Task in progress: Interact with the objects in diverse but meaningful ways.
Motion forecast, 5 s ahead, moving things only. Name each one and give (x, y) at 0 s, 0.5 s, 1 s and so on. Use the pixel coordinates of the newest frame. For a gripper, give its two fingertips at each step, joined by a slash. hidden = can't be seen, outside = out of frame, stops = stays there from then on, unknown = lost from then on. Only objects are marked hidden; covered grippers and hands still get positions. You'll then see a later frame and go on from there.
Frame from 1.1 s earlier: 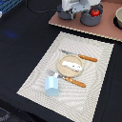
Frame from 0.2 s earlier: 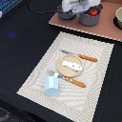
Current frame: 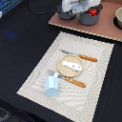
gray two-handled pot: (89, 15) (95, 9) (99, 4) (94, 6) (88, 13) (79, 23) (72, 31) (67, 32) (64, 28) (57, 30) (52, 35)
red tomato: (93, 12) (100, 6) (105, 1) (101, 2) (93, 9) (85, 20) (77, 28) (72, 30) (68, 26) (62, 28) (57, 32)
brown toy sausage: hidden hidden hidden hidden hidden hidden hidden (67, 32) (63, 28) (57, 30) (51, 35)
gripper: (76, 15)/(80, 14) (82, 8)/(86, 7) outside (81, 1)/(86, 0) (71, 10)/(77, 10) (64, 19)/(69, 20) (56, 28)/(62, 28) (52, 28)/(57, 28) (48, 24)/(53, 25) (43, 27)/(48, 27) (38, 32)/(43, 32)

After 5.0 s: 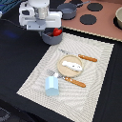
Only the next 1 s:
red tomato: (57, 32) (51, 38) (51, 38)
gripper: (38, 32)/(43, 32) (36, 31)/(41, 31) (31, 22)/(37, 22)

